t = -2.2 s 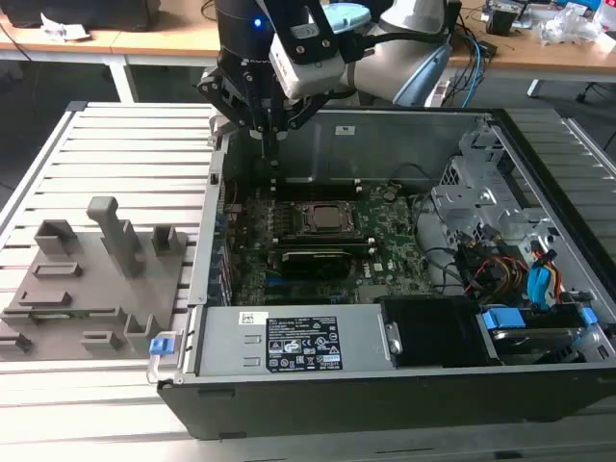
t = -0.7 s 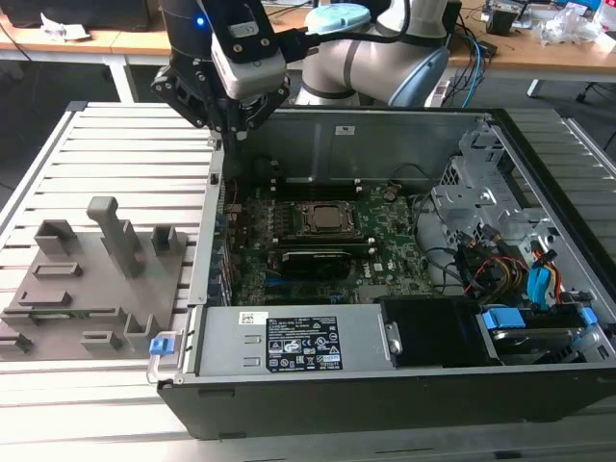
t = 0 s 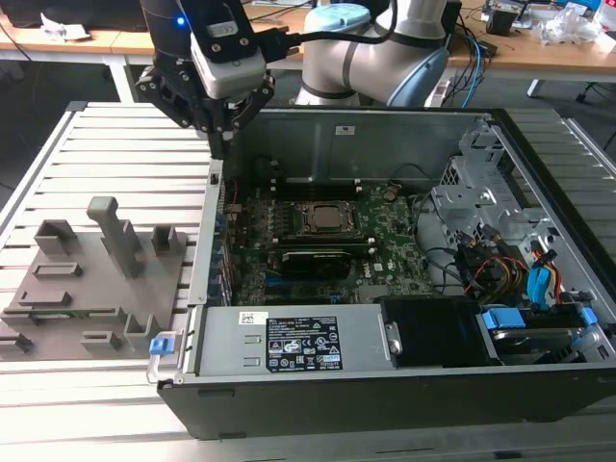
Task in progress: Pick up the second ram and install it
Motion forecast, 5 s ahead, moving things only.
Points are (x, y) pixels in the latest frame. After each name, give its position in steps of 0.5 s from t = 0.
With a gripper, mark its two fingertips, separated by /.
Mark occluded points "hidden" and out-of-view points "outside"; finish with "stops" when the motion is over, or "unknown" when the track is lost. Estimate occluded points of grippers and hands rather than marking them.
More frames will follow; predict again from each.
black two-finger robot gripper: (215, 160)/(221, 158) (196, 160)/(203, 158) (180, 160)/(187, 158) (168, 160)/(175, 158) (152, 160)/(158, 158) (139, 160)/(146, 158) (127, 160)/(134, 158) (113, 160)/(119, 158) (96, 160)/(102, 158) (81, 160)/(88, 158) (66, 161)/(73, 159)

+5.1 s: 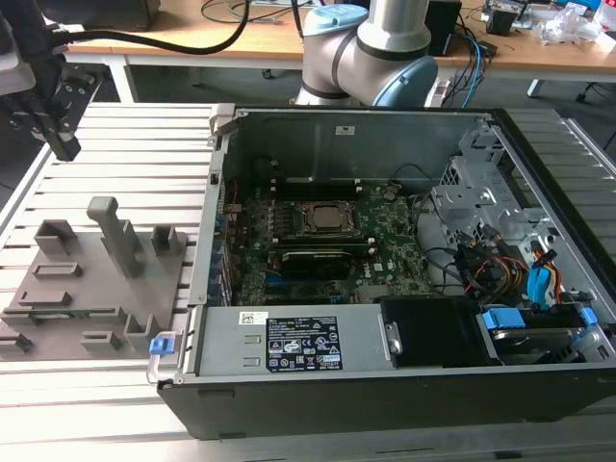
black two-finger robot gripper: (64, 161)/(70, 159) (48, 161)/(55, 159) (33, 162)/(39, 159) (17, 162)/(24, 160) (5, 164)/(12, 161) (3, 168)/(10, 166) (1, 180)/(5, 176) (0, 187)/(3, 183) outside outside outside

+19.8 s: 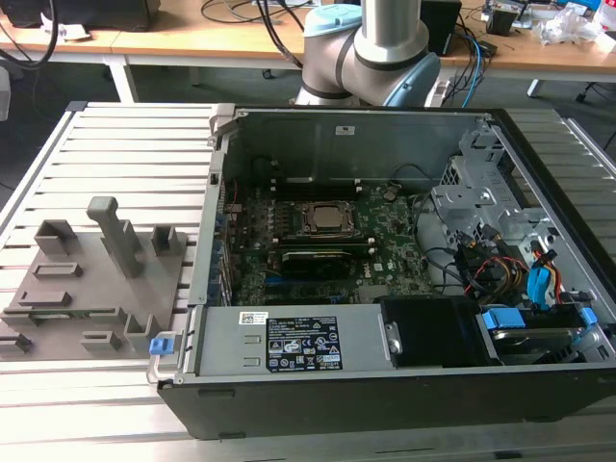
black two-finger robot gripper: outside outside outside outside outside (0, 276)/(5, 258) (0, 279)/(7, 261) (1, 283)/(11, 266) (3, 287)/(14, 269) (6, 290)/(16, 273) (10, 293)/(19, 275)

